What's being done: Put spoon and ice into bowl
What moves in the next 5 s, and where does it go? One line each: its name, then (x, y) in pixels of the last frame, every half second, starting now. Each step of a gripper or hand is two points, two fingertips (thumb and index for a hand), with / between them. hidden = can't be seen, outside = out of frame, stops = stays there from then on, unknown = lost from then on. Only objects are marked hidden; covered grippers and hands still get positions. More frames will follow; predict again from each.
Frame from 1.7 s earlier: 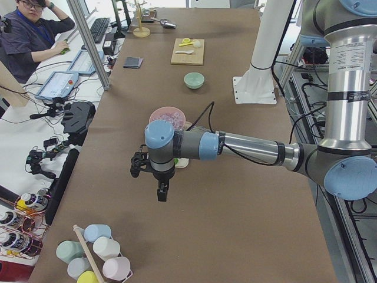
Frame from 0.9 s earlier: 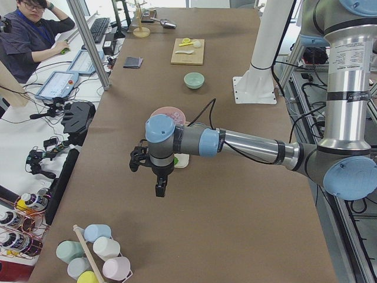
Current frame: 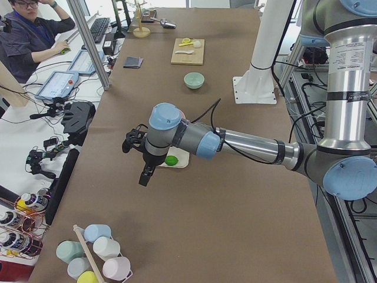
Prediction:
hand on the left: (42, 2)/(38, 1) outside outside outside (44, 3)/(40, 1) (46, 14)/(42, 13) (49, 29)/(45, 29) (51, 41)/(48, 43) (54, 40)/(52, 43) (70, 33)/(74, 33) (70, 32)/(74, 33)
robot's left gripper: (144, 184)/(153, 166) (134, 182)/(145, 165) (129, 167)/(141, 151) (141, 141)/(149, 126) (153, 126)/(158, 112) (161, 122)/(166, 110) (166, 122)/(171, 112) (168, 122)/(173, 113) (169, 123)/(172, 116) stops
robot's right gripper: outside outside outside (185, 4)/(184, 0) (184, 18)/(185, 13) (185, 25)/(185, 20) stops

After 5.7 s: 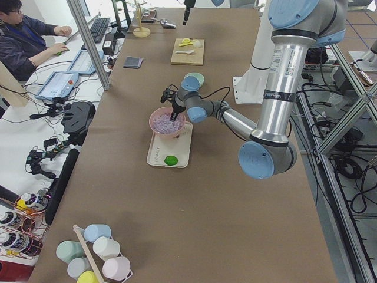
clear ice cube: (168, 127) (168, 127) (168, 127) (168, 127) (168, 127) (168, 127) (168, 127) (168, 127) (168, 122) (167, 114) (168, 102)
hand on the left: (67, 32)/(70, 34) (48, 43)/(46, 46) (47, 47)/(44, 50) stops
hand on the right: (64, 45)/(68, 48) (68, 39)/(74, 42) (75, 42)/(81, 43) (79, 44)/(85, 44) (79, 43)/(84, 44) (78, 43)/(84, 44) (78, 43)/(84, 44) (78, 42)/(84, 44) (76, 42)/(82, 44) (72, 42)/(78, 45) (70, 42)/(76, 46)
robot's left gripper: (171, 121)/(174, 116) (170, 122)/(173, 117) (170, 124)/(173, 119) (169, 125)/(172, 120) (169, 128)/(172, 123) (169, 129)/(172, 124) (169, 129)/(172, 124) (169, 129)/(172, 125) (169, 127)/(171, 125) (169, 120)/(171, 117) (165, 101)/(167, 98)

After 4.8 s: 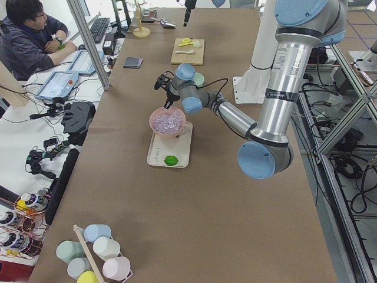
clear ice cube: (166, 108) (171, 90) (184, 84) (195, 80) (195, 81) stops
hand on the left: (49, 47)/(47, 51) (50, 46)/(48, 50) (52, 46)/(49, 49) (52, 45)/(50, 49) (52, 45)/(50, 49) (52, 45)/(51, 49) (55, 44)/(54, 48) (62, 42)/(63, 46) (68, 40)/(72, 43) (68, 36)/(72, 38) (68, 32)/(73, 33)
robot's left gripper: (166, 108)/(168, 105) (169, 88)/(171, 85) (186, 79)/(187, 76) (194, 79)/(195, 76) (194, 79)/(195, 74) (188, 76)/(192, 64) (169, 92)/(173, 81) (143, 128)/(154, 118) (133, 155)/(147, 143) stops
robot's right gripper: (185, 27)/(186, 21) (185, 27)/(186, 21) (185, 27)/(185, 21) (185, 27)/(186, 22) (185, 28)/(186, 22) (185, 28)/(185, 23) (185, 31)/(186, 25) (184, 38)/(185, 31) (181, 47)/(181, 41) (180, 53)/(180, 47) (181, 54)/(182, 48)

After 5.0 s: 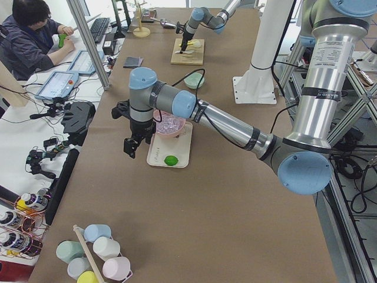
white spoon: (184, 52) (184, 52) (184, 52) (185, 54) (186, 57) (187, 62) (188, 70) (189, 75) (189, 77) stops
green-handled reacher tool: (75, 29) (75, 29) (74, 29) (71, 27) (67, 24) (58, 22) (42, 19) (31, 20) (26, 25) (22, 29) (22, 29)
hand on the left: (68, 32)/(72, 32) (69, 33)/(74, 35) (70, 34)/(75, 38) (68, 32)/(72, 36) (64, 29)/(67, 32) (56, 22)/(57, 24) (44, 11)/(41, 10) (35, 6)/(30, 4) (30, 9)/(25, 8) (27, 11)/(21, 11) (27, 11)/(22, 12)
hand on the right: (67, 40)/(72, 42) (67, 39)/(72, 41) (66, 39)/(71, 40) (64, 39)/(69, 40) (62, 39)/(67, 40) (54, 39)/(60, 41) (38, 38)/(46, 43) (27, 42)/(35, 48) (21, 51)/(28, 56) (16, 58)/(23, 62) (17, 59)/(25, 62)
robot's left gripper: (133, 157)/(148, 144) (133, 157)/(148, 144) (133, 157)/(147, 144) (133, 157)/(147, 144) (133, 156)/(148, 143) (133, 156)/(148, 144) (134, 159)/(148, 146) (134, 162)/(148, 149) (136, 161)/(149, 147) (148, 173)/(159, 156) (168, 205)/(174, 184)
robot's right gripper: (181, 54)/(182, 48) (181, 54)/(182, 50) (181, 53)/(182, 52) (181, 52)/(181, 51) (180, 55)/(181, 54) (187, 63)/(188, 62) (187, 70)/(189, 69) (186, 74)/(188, 73) (182, 71)/(189, 66) (176, 57)/(182, 51) (172, 37)/(175, 29)

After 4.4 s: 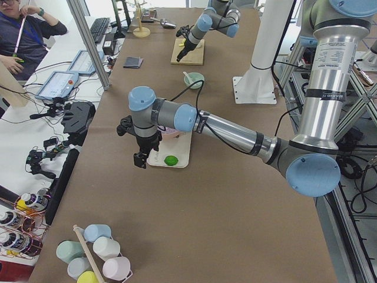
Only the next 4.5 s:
green-handled reacher tool: (22, 29) (22, 29) (22, 28) (25, 28) (28, 27) (30, 26) (32, 25) (31, 22) (29, 19) (27, 16)
hand on the left: (27, 11)/(21, 11) (27, 11)/(22, 12) (28, 11)/(23, 12) (30, 8)/(25, 8) (33, 5)/(29, 3) (38, 4)/(34, 2) (43, 4)/(39, 1) (43, 4)/(39, 1) (41, 4)/(37, 1) (39, 4)/(35, 1)
hand on the right: (16, 58)/(23, 62) (17, 59)/(25, 62) (18, 59)/(26, 62) (19, 58)/(27, 62) (19, 57)/(28, 61) (19, 57)/(27, 60) (18, 57)/(26, 60) (17, 54)/(25, 56) (16, 50)/(24, 52) (15, 46)/(23, 48)
robot's left gripper: (145, 168)/(157, 153) (165, 200)/(172, 180) (172, 212)/(177, 190) stops
robot's right gripper: (177, 60)/(184, 54) (173, 42)/(176, 34) (173, 19)/(173, 12) (183, 7)/(182, 1) (195, 3)/outside (197, 6)/(196, 1) (196, 8)/(195, 3) stops

